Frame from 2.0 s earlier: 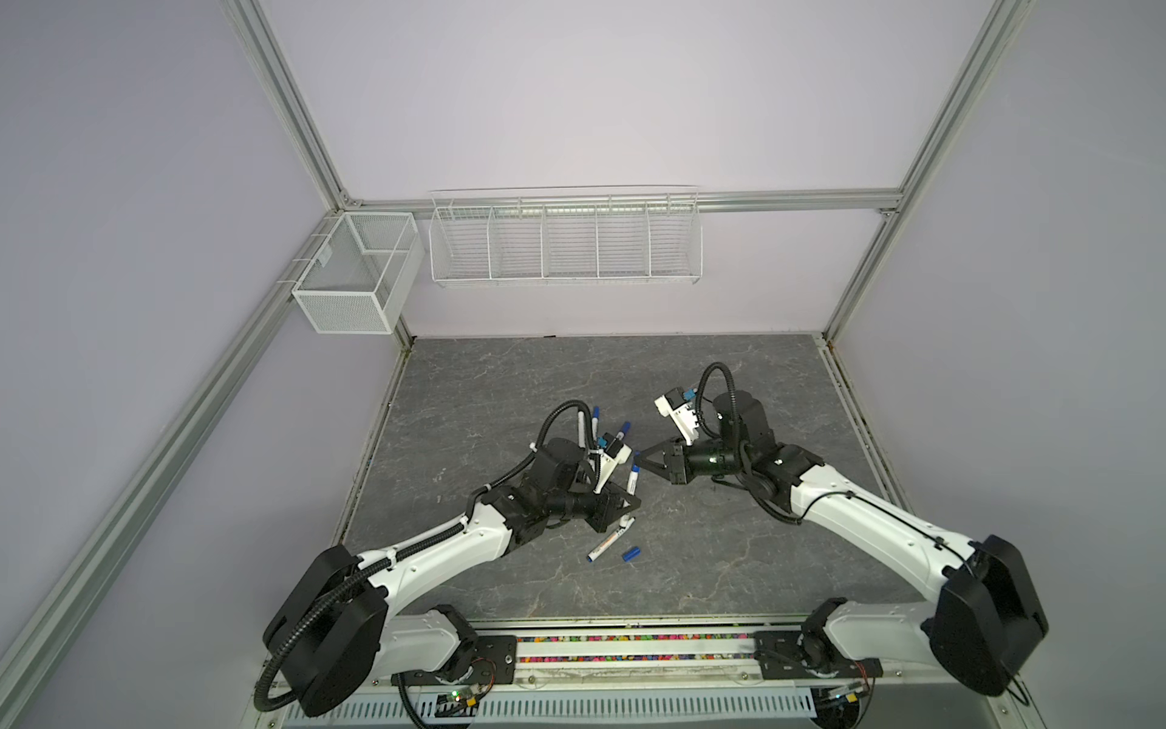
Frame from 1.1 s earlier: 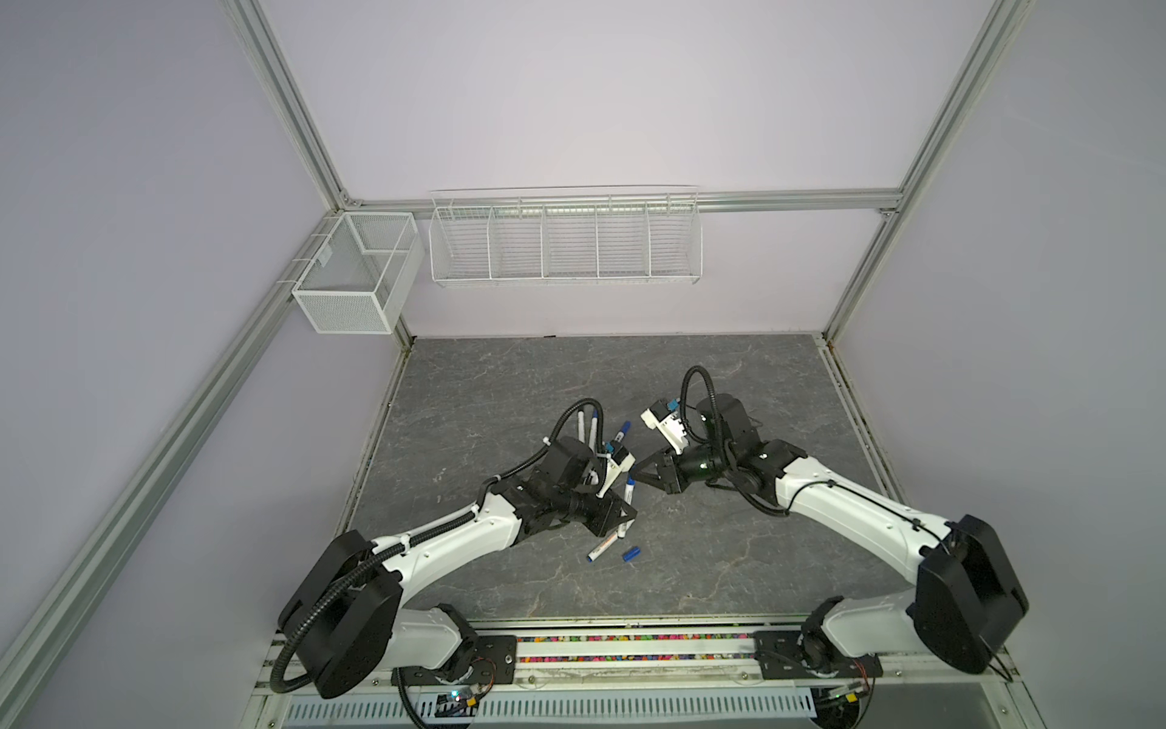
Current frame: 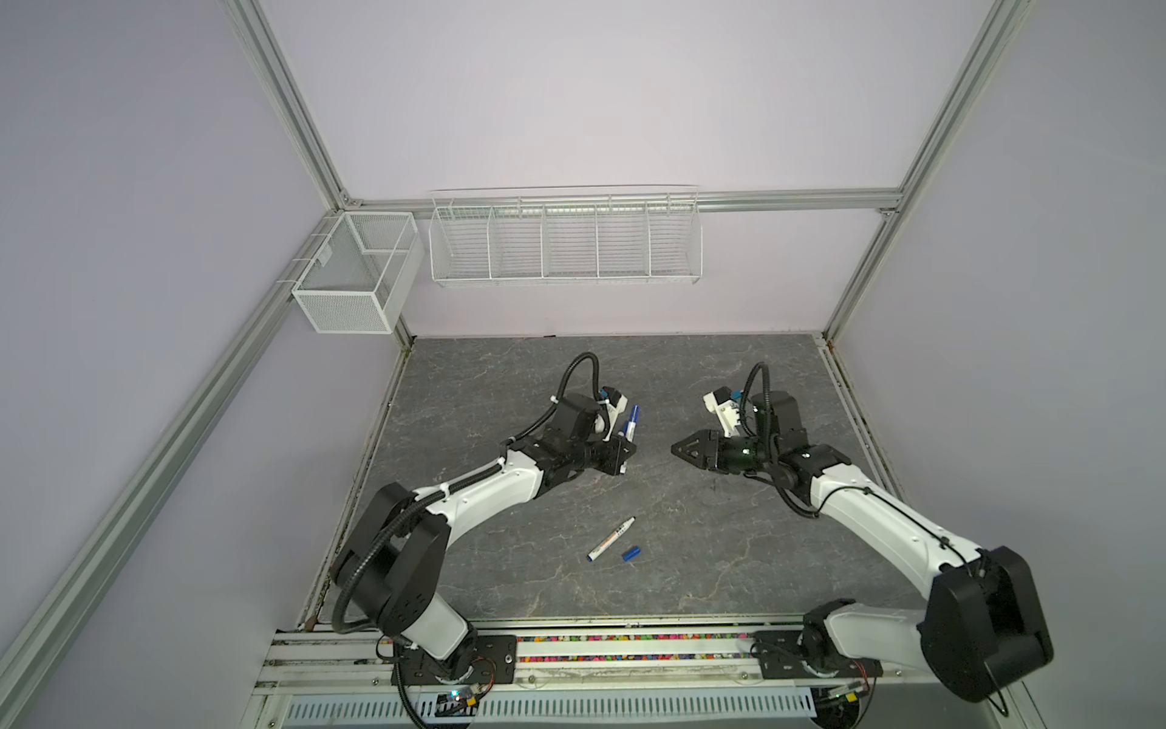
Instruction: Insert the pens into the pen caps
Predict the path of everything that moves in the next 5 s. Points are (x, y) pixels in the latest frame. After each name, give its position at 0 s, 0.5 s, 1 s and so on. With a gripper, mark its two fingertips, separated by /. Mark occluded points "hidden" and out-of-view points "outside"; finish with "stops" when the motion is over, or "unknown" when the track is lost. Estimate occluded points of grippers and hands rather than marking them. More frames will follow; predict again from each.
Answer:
white marker pen: (629, 445) (623, 454) (623, 456) (630, 463) (627, 465) hidden (625, 468) hidden hidden hidden hidden
blue pen cap: (636, 416) (630, 428) (630, 430) (636, 439) (631, 441) hidden (632, 443) hidden hidden hidden hidden
white marker pen: (612, 538) (612, 538) (612, 538) (612, 538) (612, 538) (612, 538) (616, 527) (626, 505) (648, 479) stops
left gripper: (629, 454)/(636, 447) (616, 470)/(627, 468) (614, 468)/(627, 468) (621, 475)/(634, 474) (618, 485)/(632, 479) (610, 532)/(626, 520) (605, 542)/(619, 533) (615, 525)/(626, 516) (638, 498)/(649, 487) stops
right gripper: (670, 447)/(676, 454) (683, 465)/(689, 472) (689, 467)/(694, 474) (678, 467)/(683, 475) (650, 454)/(656, 459) (664, 466)/(669, 474) (673, 470)/(678, 477) (674, 473)/(679, 480) (658, 469)/(663, 476) (651, 460)/(655, 467) (648, 457)/(652, 465)

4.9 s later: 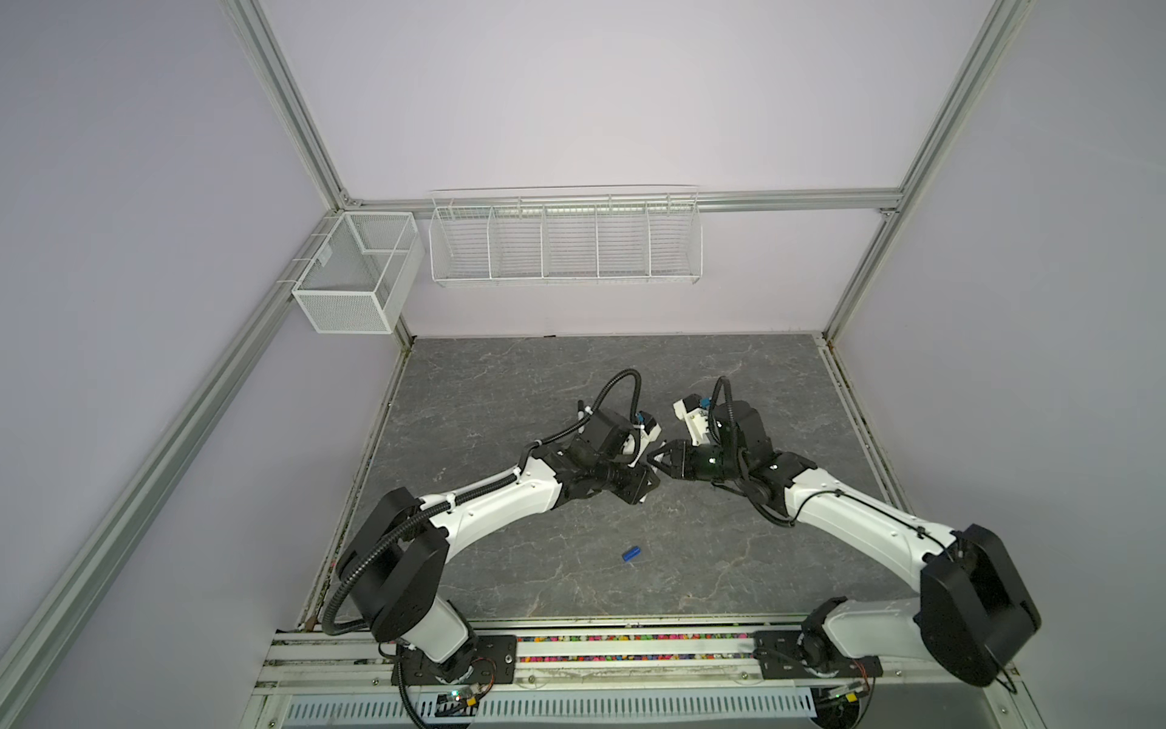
white marker pen: (649, 476) (638, 467) (610, 447) (567, 430) (556, 430) (556, 430) (556, 430) (601, 461) (630, 482) stops
blue pen cap: (630, 554) (630, 554) (630, 554) hidden hidden hidden hidden hidden hidden (647, 448) (647, 448)
left gripper: (643, 494)/(656, 481) (634, 487)/(645, 477) (607, 470)/(617, 463) (565, 453)/(576, 450) (555, 452)/(566, 450) (554, 452)/(565, 450) (554, 452)/(565, 450) (598, 479)/(609, 473) (627, 498)/(638, 489) stops
right gripper: (649, 456)/(652, 463) (647, 462)/(652, 470) (638, 495)/(647, 504) (621, 545)/(638, 556) (619, 554)/(639, 565) (623, 555)/(639, 565) (627, 556)/(639, 565) (645, 493)/(652, 502) (651, 451)/(655, 460) (643, 443)/(647, 450) (643, 443)/(647, 450)

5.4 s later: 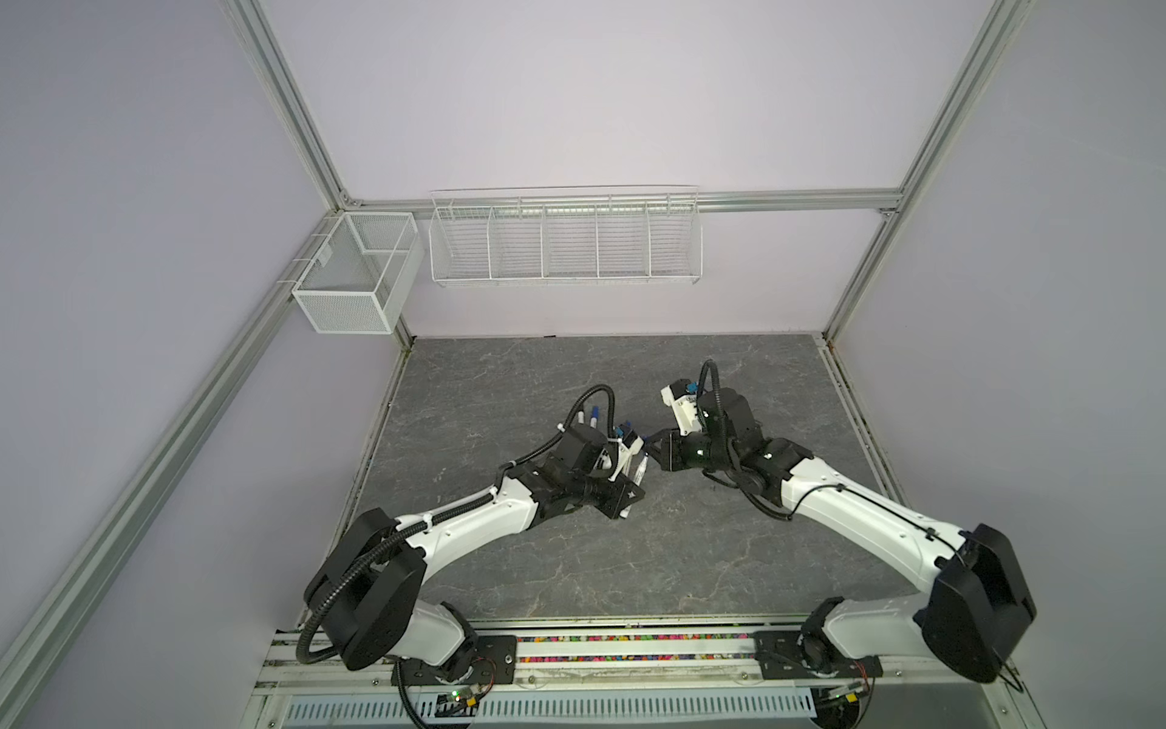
white marker pen: (634, 487) (637, 485) (643, 481) (648, 481) (647, 491) (647, 497) (647, 500) (640, 495) (632, 462) stops
left gripper: (632, 503)/(643, 494) (637, 500)/(647, 491) (644, 494)/(654, 486) (652, 492)/(661, 485) (650, 504)/(659, 496) (650, 508)/(659, 501) (650, 511)/(659, 503) (643, 506)/(652, 499) (636, 471)/(644, 464) (635, 473)/(647, 467) (630, 481)/(643, 475)
right gripper: (643, 443)/(647, 450) (644, 443)/(647, 451) (648, 442)/(652, 450) (655, 441)/(658, 449) (656, 453)/(659, 460) (654, 458)/(657, 466) (652, 463)/(656, 470) (647, 460)/(650, 467) (662, 477)/(667, 484) (690, 474)/(695, 481) (702, 472)/(708, 480)

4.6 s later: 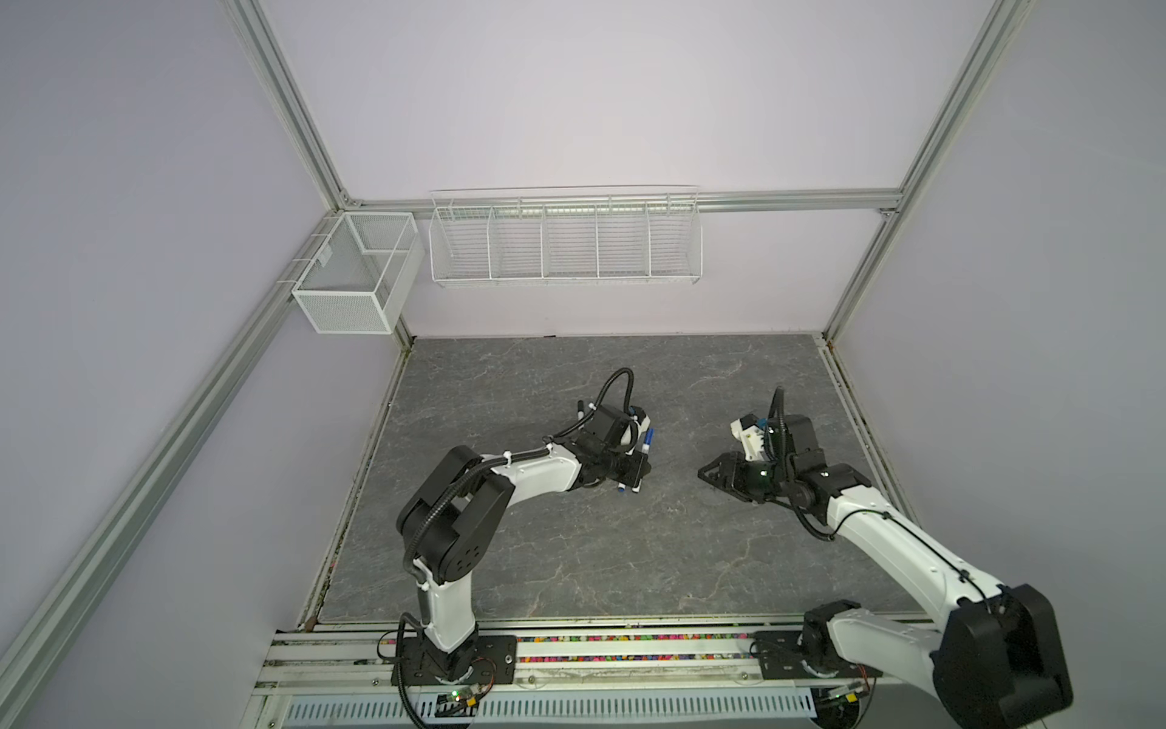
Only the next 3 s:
left gripper: (636, 477)/(649, 472) (628, 482)/(641, 477) (611, 474)/(623, 467) (465, 440)/(526, 431) (426, 449)/(500, 429) (417, 458)/(488, 439) (419, 453)/(485, 430)
right gripper: (698, 470)/(703, 477) (704, 473)/(709, 481) (737, 464)/(743, 480) (755, 447)/(812, 456) (764, 447)/(842, 463) stops

